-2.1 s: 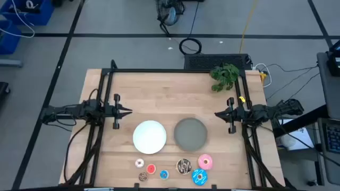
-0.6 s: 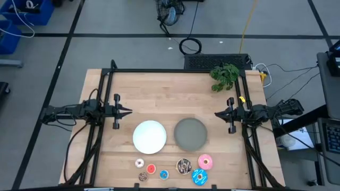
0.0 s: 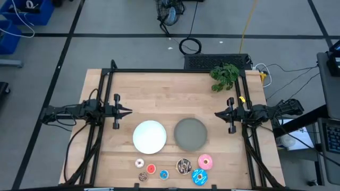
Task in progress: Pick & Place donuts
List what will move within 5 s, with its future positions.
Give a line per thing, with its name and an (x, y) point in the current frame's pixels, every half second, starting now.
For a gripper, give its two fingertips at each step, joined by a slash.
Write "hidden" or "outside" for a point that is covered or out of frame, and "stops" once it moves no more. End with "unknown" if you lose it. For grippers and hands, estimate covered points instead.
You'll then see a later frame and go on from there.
robot's left gripper: (133, 111)/(133, 112) (133, 111)/(133, 112) (133, 111)/(133, 112) (133, 111)/(133, 112) (133, 111)/(133, 112) (133, 111)/(133, 112) (132, 110)/(132, 111) (131, 102)/(132, 104) (131, 102)/(131, 104) (129, 98)/(129, 100) (130, 99)/(131, 101)
robot's right gripper: (214, 115)/(214, 115) (214, 115)/(214, 115) (214, 115)/(214, 115) (214, 115)/(214, 115) (214, 115)/(214, 115) (215, 115)/(215, 115) (220, 111)/(220, 111) (210, 114)/(210, 114) (204, 139)/(204, 139) (209, 157)/(209, 157) (207, 156)/(208, 150)

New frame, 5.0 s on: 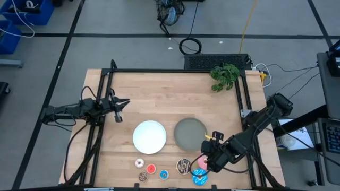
large pink donut: (205, 162) (205, 162) (205, 162) (205, 160) (206, 157) (207, 154) (209, 149) (206, 137) (194, 127) (188, 126) (190, 126)
robot's right gripper: (207, 156)/(208, 150) (207, 161)/(208, 154) (207, 160)/(208, 154) (207, 159)/(209, 153) (208, 157)/(208, 156) (209, 152)/(209, 152) (215, 145)/(215, 145) (209, 136)/(209, 136) (195, 122)/(195, 122) (189, 123)/(189, 123) (191, 123)/(191, 122)

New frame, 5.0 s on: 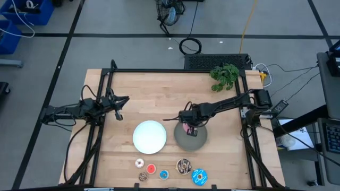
robot's right gripper: (191, 123)/(191, 122) (191, 124)/(191, 121) (189, 122)/(191, 115) (193, 133)/(194, 126) (200, 160)/(200, 160) (200, 176)/(200, 176) (194, 182)/(194, 182) (197, 176)/(197, 172) (200, 177)/(201, 168) (202, 175)/(203, 167) (200, 173)/(201, 165)

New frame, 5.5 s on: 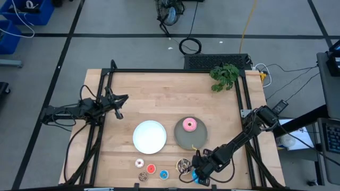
large blue donut: (199, 176) (200, 174) (202, 169) (203, 168) (199, 155) (198, 144) (199, 139) stops
robot's right gripper: (201, 170)/(202, 165) (202, 172)/(202, 171) (204, 165)/(204, 165) (205, 164)/(205, 164) (202, 156)/(202, 156) (199, 136)/(199, 135) (201, 134)/(201, 134) (199, 135)/(200, 132) (200, 136)/(202, 130) (189, 140)/(190, 133) (189, 144)/(189, 141)

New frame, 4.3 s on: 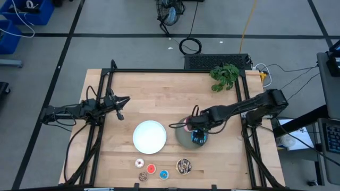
robot's right gripper: (195, 137)/(197, 130) (190, 141)/(190, 136) (188, 140)/(188, 140) (189, 141)/(189, 141) (184, 141)/(184, 141) (181, 148)/(181, 148) (180, 162)/(180, 162) (180, 163)/(179, 161) (182, 169)/(181, 160) (184, 167)/(184, 158) (185, 167)/(185, 160)

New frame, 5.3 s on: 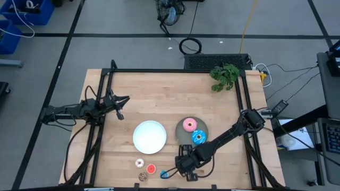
large chocolate striped donut: hidden hidden (200, 162) (204, 158) (202, 152) (196, 146) (189, 139) (186, 138) stops
robot's right gripper: (185, 168)/(185, 167) (188, 165)/(188, 165) (206, 155)/(206, 154) (209, 153)/(209, 152) (208, 149)/(208, 149) (199, 145)/(199, 145) (187, 134)/(187, 134) (184, 138)/(184, 137) (185, 136)/(185, 136) (185, 136)/(186, 133) (184, 137)/(185, 131)

